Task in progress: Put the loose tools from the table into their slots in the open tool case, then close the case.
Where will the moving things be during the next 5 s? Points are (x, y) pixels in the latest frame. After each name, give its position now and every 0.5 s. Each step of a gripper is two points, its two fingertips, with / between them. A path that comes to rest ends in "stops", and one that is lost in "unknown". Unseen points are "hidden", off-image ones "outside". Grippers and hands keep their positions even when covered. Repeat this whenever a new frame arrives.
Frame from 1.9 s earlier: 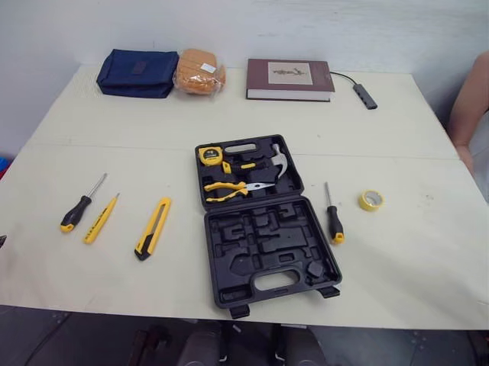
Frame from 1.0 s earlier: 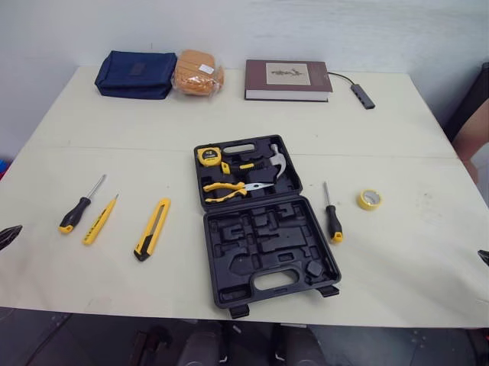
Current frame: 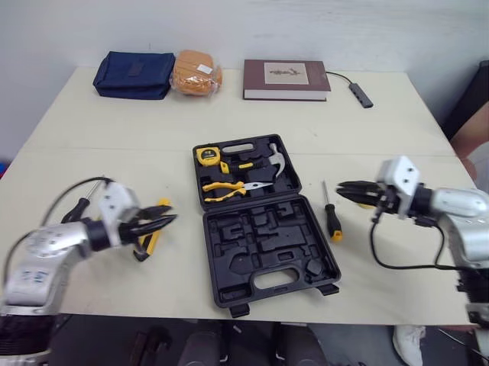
black plastic tool case: (262, 223) (262, 223) (262, 223) (261, 225) (257, 230) (254, 235) (253, 238) (253, 239) (252, 239) (248, 240) (245, 240)
black and yellow screwdriver: (78, 209) (78, 208) (79, 207) (80, 207) (80, 207) (80, 207) (79, 207) (78, 208) (76, 209) (71, 213) (66, 216)
black and yellow screwdriver: (332, 217) (332, 217) (333, 217) (334, 218) (336, 222) (337, 226) (337, 228) (337, 228) (336, 227) (332, 226) (329, 225)
yellow voltage tester pen: (99, 221) (99, 221) (100, 220) (101, 220) (101, 220) (100, 220) (100, 220) (100, 220) (98, 222) (93, 225) (89, 228)
left gripper: (172, 207)/(177, 216) (194, 213)/(196, 217) (204, 212)/(205, 215) (205, 210)/(205, 214) (203, 212)/(203, 215) (201, 213)/(201, 217) (166, 212)/(167, 216) (79, 211)/(86, 218) (4, 213)/(22, 225) (15, 216)/(40, 225) (26, 218)/(59, 226)
right gripper: (338, 184)/(335, 191) (313, 185)/(312, 190) (301, 189)/(302, 193) (301, 196)/(301, 199) (301, 204)/(302, 207) (302, 212)/(303, 216) (330, 212)/(330, 216) (400, 207)/(387, 223) (449, 196)/(420, 231) (413, 179)/(387, 217) (377, 161)/(353, 203)

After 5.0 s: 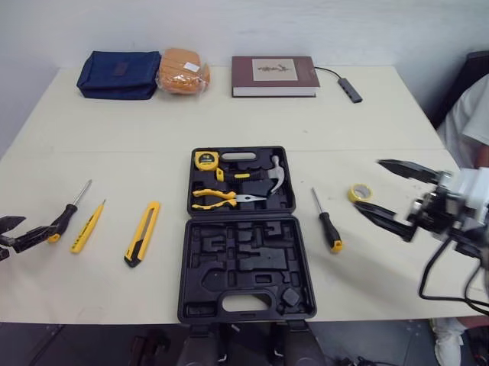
black plastic tool case: (245, 240) (248, 239) (251, 239) (251, 239) (251, 239) (253, 239) stops
black and yellow screwdriver: (66, 216) (69, 213) (73, 211) (109, 182) (147, 164) (193, 196) (238, 228) (242, 226) (240, 227) stops
black and yellow screwdriver: (329, 225) (332, 225) (334, 226) (334, 226) (334, 226) (337, 227) stops
yellow voltage tester pen: (89, 228) (91, 226) (95, 223) (94, 223) (94, 223) (98, 220) (102, 218) stops
left gripper: (26, 218)/(59, 226) (41, 221)/(70, 230) (57, 217)/(79, 224) (96, 190)/(110, 200) (137, 173)/(144, 185) (187, 199)/(190, 209) (237, 224)/(235, 233) (241, 223)/(238, 231) (241, 219)/(236, 238) (241, 216)/(235, 244) (241, 205)/(241, 209)
right gripper: (377, 161)/(353, 203) (303, 156)/(293, 214) (301, 165)/(291, 220) (311, 169)/(302, 222) (320, 175)/(311, 226) (326, 189)/(316, 238) (331, 204)/(322, 249) (332, 205)/(322, 250) (332, 205)/(322, 250) (331, 206)/(321, 251) (328, 209)/(319, 254)

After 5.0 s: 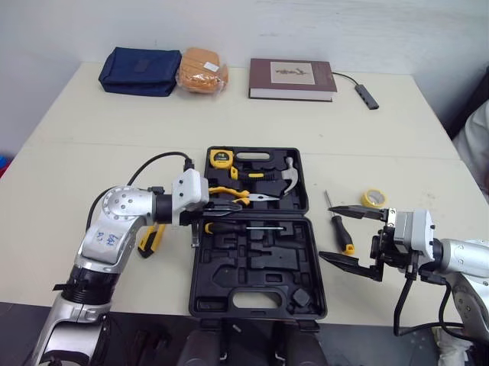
black plastic tool case: (257, 238) (257, 238) (259, 239) (258, 241) (258, 242) (258, 242) (255, 242) stops
black and yellow screwdriver: (238, 228) (238, 228) (240, 229) (239, 232) (238, 233) (238, 233) (236, 233) (228, 236) stops
yellow voltage tester pen: (103, 218) (103, 218) (107, 217) (110, 221) (107, 223) (106, 223) (103, 225) (94, 231) (97, 229) stops
left gripper: (241, 205)/(241, 209) (248, 223)/(247, 226) (250, 225)/(249, 228) (251, 227)/(250, 231) (238, 215)/(230, 221) (102, 219)/(122, 228) (3, 219)/(46, 230) (4, 208)/(49, 217) (101, 202)/(127, 228) (204, 206)/(208, 254) (221, 216)/(220, 266)
right gripper: (328, 209)/(319, 254) (327, 211)/(319, 256) (328, 213)/(319, 258) (329, 214)/(319, 258) (343, 209)/(330, 252) (428, 216)/(407, 248) (487, 231)/(469, 252) (487, 255)/(481, 266) (442, 235)/(413, 247) (365, 231)/(335, 243) (354, 231)/(327, 245)

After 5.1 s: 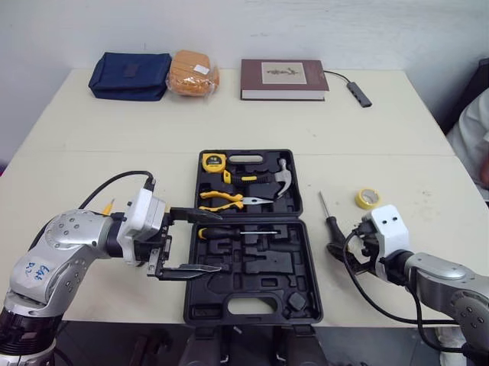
black and yellow screwdriver: (335, 229) (335, 220) (328, 207) (277, 233) (264, 239) (261, 234) (262, 238) (261, 239) stops
yellow voltage tester pen: (98, 226) (94, 227) (92, 227) (89, 229) stops
left gripper: (223, 218)/(222, 268) (226, 218)/(223, 268) (215, 217)/(214, 265) (187, 231)/(187, 278) (186, 233)/(186, 278) (186, 231)/(189, 277) (186, 232)/(189, 277) (187, 233)/(190, 278) (190, 231)/(193, 275) (193, 224)/(197, 268) (190, 223)/(195, 266)
right gripper: (352, 231)/(327, 246) (346, 227)/(334, 236) (336, 213)/(328, 224) (269, 231)/(267, 244) (258, 236)/(258, 248) (256, 231)/(256, 242) (256, 234)/(255, 244) (255, 235)/(255, 245) (255, 226)/(255, 247) (254, 215)/(254, 248) (245, 234)/(245, 239)

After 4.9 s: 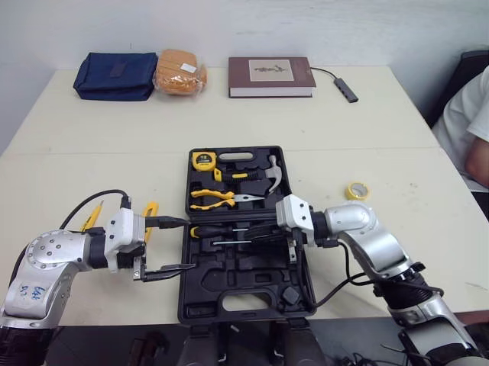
yellow voltage tester pen: (86, 230) (84, 230) (83, 231) (83, 232) (83, 232) (81, 233) (80, 235) (81, 234) (85, 230) (86, 229) (96, 212)
left gripper: (190, 223)/(196, 265) (188, 223)/(193, 267) (188, 223)/(194, 267) (188, 223)/(195, 266) (108, 214)/(127, 248) (69, 221)/(90, 247) (31, 227)/(54, 247) (13, 235)/(41, 246) (56, 233)/(88, 239) (76, 230)/(98, 234) (89, 216)/(103, 219)
right gripper: (244, 233)/(245, 238) (245, 239)/(245, 244) (244, 239)/(244, 244) (242, 239)/(242, 243) (326, 191)/(322, 220) (383, 193)/(365, 219) (440, 194)/(409, 218) (457, 186)/(419, 210) (347, 183)/(330, 225) (305, 197)/(298, 251) (307, 206)/(302, 259)

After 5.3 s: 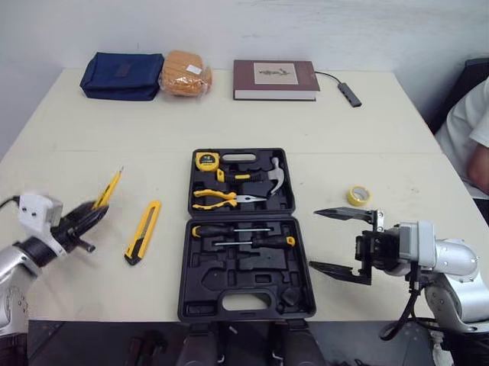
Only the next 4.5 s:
yellow voltage tester pen: (104, 197) (214, 207) (223, 238) (221, 248) (223, 251) stops
left gripper: (96, 201)/(109, 205) (202, 203)/(199, 223) (215, 232)/(213, 247) (217, 244)/(215, 256) (217, 246)/(215, 259) (215, 247)/(213, 260) (216, 244)/(213, 264) (218, 242)/(215, 264) (215, 250)/(214, 257) (223, 256)/(222, 261)
right gripper: (313, 212)/(309, 263) (324, 220)/(320, 271) (319, 221)/(315, 271) (314, 220)/(309, 269) (313, 217)/(308, 267) (312, 217)/(307, 266) (312, 217)/(307, 266) (311, 218)/(307, 266) stops

